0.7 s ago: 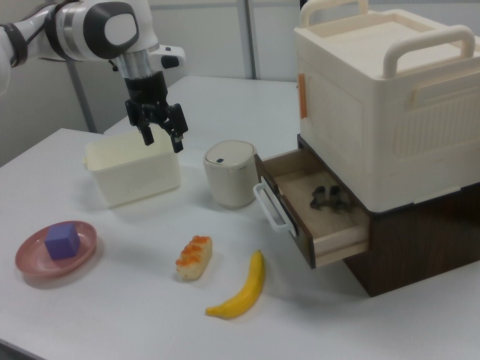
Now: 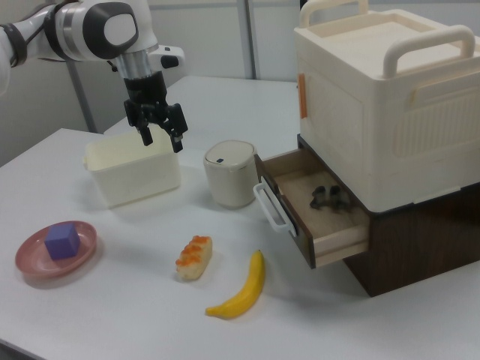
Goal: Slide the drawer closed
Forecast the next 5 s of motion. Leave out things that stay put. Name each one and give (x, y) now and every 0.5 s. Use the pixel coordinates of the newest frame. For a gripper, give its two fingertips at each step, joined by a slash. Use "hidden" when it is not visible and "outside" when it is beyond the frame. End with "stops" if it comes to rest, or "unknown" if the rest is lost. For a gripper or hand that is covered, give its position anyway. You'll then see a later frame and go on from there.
brown wooden drawer with white handle: (311, 204) (311, 204) (311, 204) (311, 204) (311, 204) (311, 204) (321, 202) (331, 199) (341, 196) (350, 194) (358, 192)
gripper: (179, 151)/(151, 145) (176, 150)/(149, 146) (165, 153)/(160, 152) (165, 153)/(165, 153) (193, 164)/(192, 164) (223, 196)/(223, 196) (254, 214)/(254, 213) (274, 212)/(273, 212) (294, 208)/(294, 208) (311, 201)/(310, 201) (312, 200)/(312, 200)

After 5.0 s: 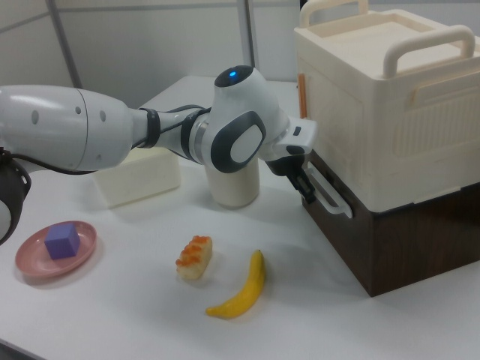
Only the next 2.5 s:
gripper: (313, 200)/(312, 200) (275, 179)/(275, 178) (199, 157)/(199, 157) (172, 147)/(159, 145) (176, 145)/(147, 140) (175, 148)/(145, 143)

